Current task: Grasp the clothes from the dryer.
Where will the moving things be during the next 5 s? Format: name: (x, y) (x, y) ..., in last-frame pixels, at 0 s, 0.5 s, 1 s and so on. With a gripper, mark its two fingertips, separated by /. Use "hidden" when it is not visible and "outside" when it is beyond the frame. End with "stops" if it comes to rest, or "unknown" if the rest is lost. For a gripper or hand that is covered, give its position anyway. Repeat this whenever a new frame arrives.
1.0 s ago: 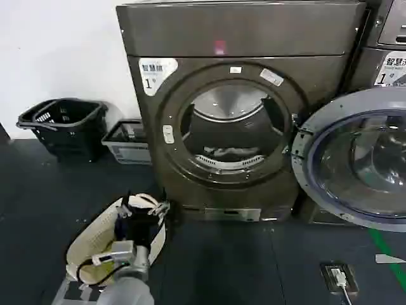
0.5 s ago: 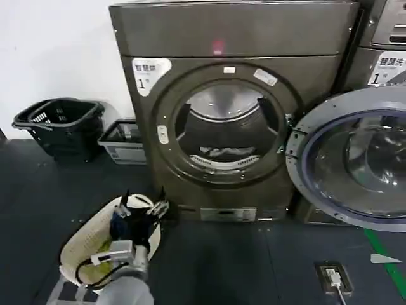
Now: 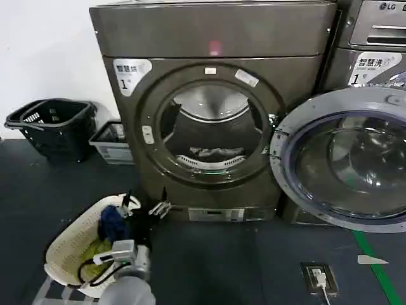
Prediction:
grey cloth: (217, 154) (207, 153) (195, 153) (189, 154) (189, 157) (188, 163) (188, 170) (189, 175) stops
black two-finger gripper: (130, 189)/(164, 187) (131, 189)/(166, 186) (132, 189)/(166, 187) (131, 188)/(165, 185) (132, 187)/(166, 184) (134, 187)/(168, 185) (135, 187)/(169, 185) (137, 184)/(170, 186) (145, 166)/(175, 168) (163, 150)/(185, 159) (174, 150)/(190, 162)

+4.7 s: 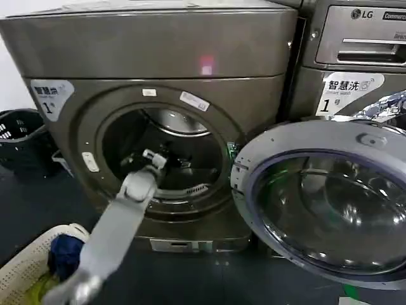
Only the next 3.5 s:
grey cloth: (189, 175) (189, 175) (189, 175) (189, 175) (190, 174) (191, 167) (185, 155) (174, 150)
black two-finger gripper: (173, 145)/(191, 157) (174, 154)/(189, 165) (176, 162)/(187, 172) (178, 170)/(185, 178) (183, 171)/(187, 175) (184, 158)/(187, 161) (173, 138)/(176, 140) (161, 133)/(165, 134)

